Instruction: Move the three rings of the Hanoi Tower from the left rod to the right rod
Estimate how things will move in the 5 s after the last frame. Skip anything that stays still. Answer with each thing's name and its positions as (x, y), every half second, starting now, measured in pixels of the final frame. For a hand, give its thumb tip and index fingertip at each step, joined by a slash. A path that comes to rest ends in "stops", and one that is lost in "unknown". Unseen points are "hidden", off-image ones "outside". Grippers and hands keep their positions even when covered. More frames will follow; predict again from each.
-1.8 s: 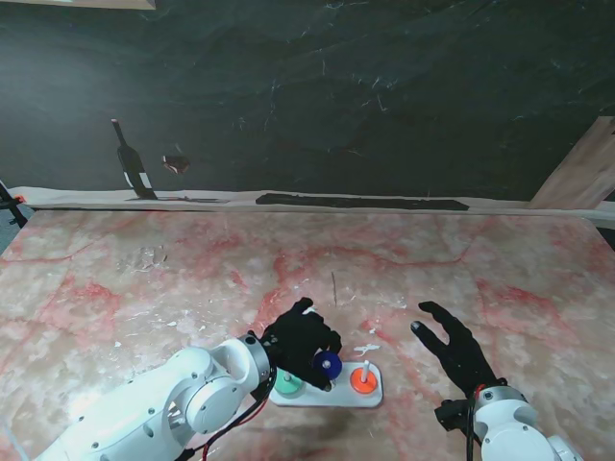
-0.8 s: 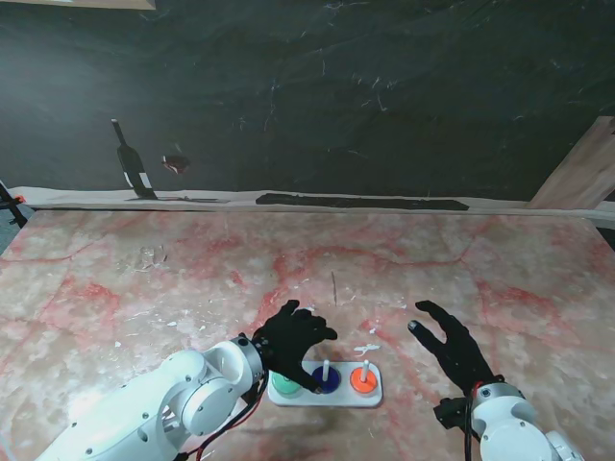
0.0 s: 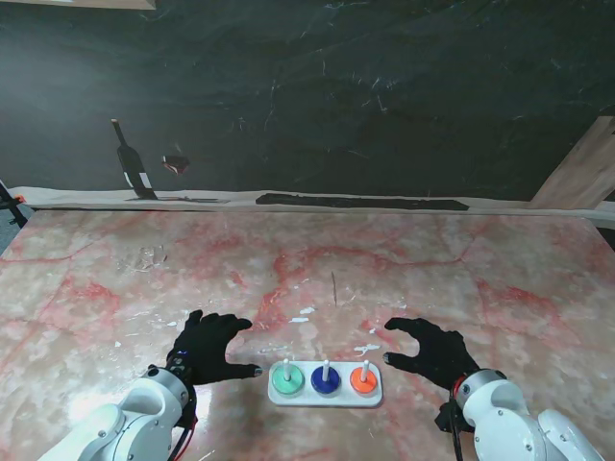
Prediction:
right black-gloved robot hand: (385, 357)/(386, 326) (378, 394)/(368, 342) (370, 400)/(354, 349) (365, 403)/(347, 358) (363, 404)/(345, 366) stops

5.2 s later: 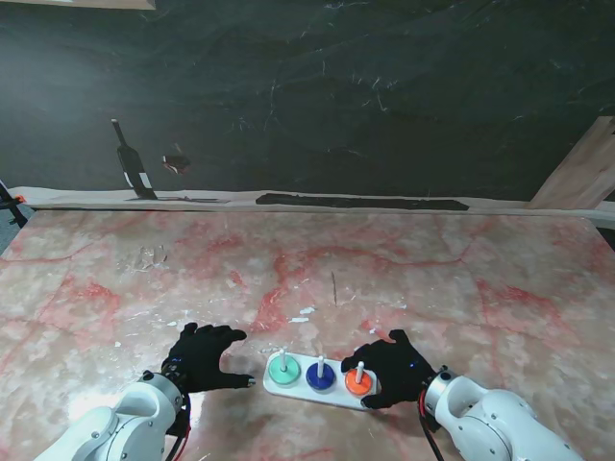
orange ring: (358, 382) (358, 382) (357, 381) (358, 380) (358, 375) (359, 372) (361, 367) (361, 363) (354, 358) (341, 352) (327, 352)
right black-gloved robot hand: (362, 402)/(343, 368) (362, 401)/(342, 366) (361, 396)/(345, 367) (361, 395)/(346, 367) (363, 391)/(347, 362) (364, 388)/(347, 359) (366, 383)/(349, 353) (365, 379)/(347, 349) (359, 375)/(341, 345) (346, 370)/(327, 339) (333, 368)/(312, 340)

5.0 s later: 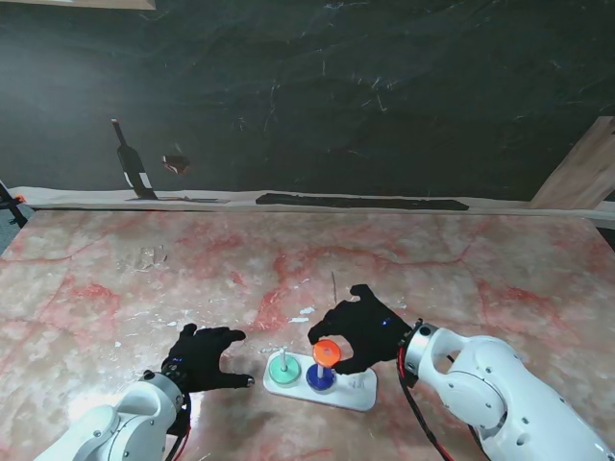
orange ring: (327, 352) (322, 357) (322, 359) (321, 363) (320, 375) stops
left black-gloved robot hand: (254, 381)/(244, 336) (254, 381)/(244, 336) (254, 381)/(244, 336) (254, 381)/(244, 336) (254, 383)/(245, 336) (259, 390)/(252, 338) (269, 403)/(270, 341) (277, 401)/(280, 340) (281, 398)/(288, 346) (285, 395)/(295, 353) (284, 393)/(293, 354)
right black-gloved robot hand: (333, 368)/(312, 340) (328, 372)/(307, 344) (328, 374)/(306, 347) (327, 375)/(305, 348) (331, 375)/(306, 344) (336, 360)/(318, 322) (341, 345)/(335, 303) (345, 347)/(344, 305) (349, 347)/(348, 307) (352, 346)/(352, 308) (353, 345)/(353, 308)

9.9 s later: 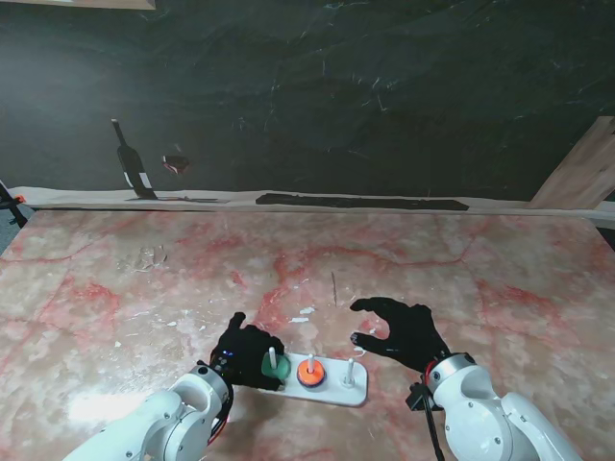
green ring: (276, 366) (275, 367) (276, 368) (277, 369) (277, 369) (275, 367) (275, 365) (275, 359) (285, 356) (295, 352) (332, 352)
left black-gloved robot hand: (282, 387)/(282, 352) (282, 388)/(282, 352) (284, 389)/(282, 353) (284, 390)/(283, 353) (284, 389)/(282, 353) (282, 388)/(282, 351) (281, 388)/(282, 350) (281, 382)/(283, 344) (290, 379)/(293, 340) (299, 376)/(304, 337) (336, 376)/(341, 336)
right black-gloved robot hand: (352, 337)/(351, 307) (351, 337)/(350, 307) (351, 337)/(350, 307) (350, 337)/(350, 307) (350, 337)/(349, 307) (350, 337)/(349, 307) (350, 337)/(350, 307) (350, 337)/(350, 308) (356, 336)/(356, 308) (361, 335)/(362, 308) (381, 336)/(382, 311)

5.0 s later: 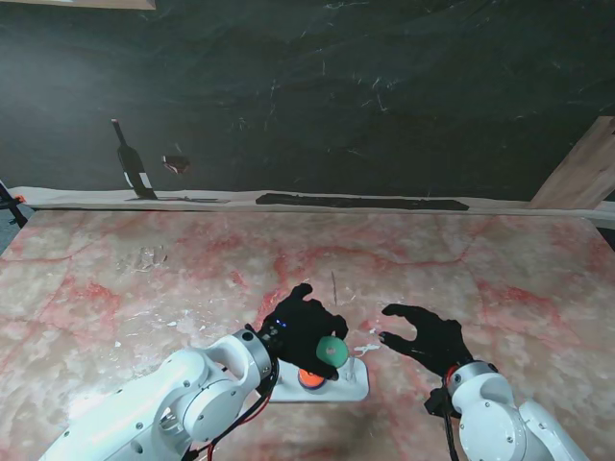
green ring: (332, 352) (352, 361) (355, 363) (357, 361) (355, 359) (353, 358) (352, 356) (351, 363) (349, 370) (349, 374) (348, 375)
left black-gloved robot hand: (336, 376)/(341, 336) (357, 386)/(362, 346) (359, 388)/(366, 348) (360, 386)/(367, 346) (359, 383)/(367, 345) (357, 381)/(364, 343) (356, 379)/(361, 342) (354, 381)/(364, 342) (353, 383)/(367, 342) (344, 387)/(358, 342) (323, 394)/(334, 342)
right black-gloved robot hand: (381, 336)/(382, 311) (385, 338)/(388, 314) stops

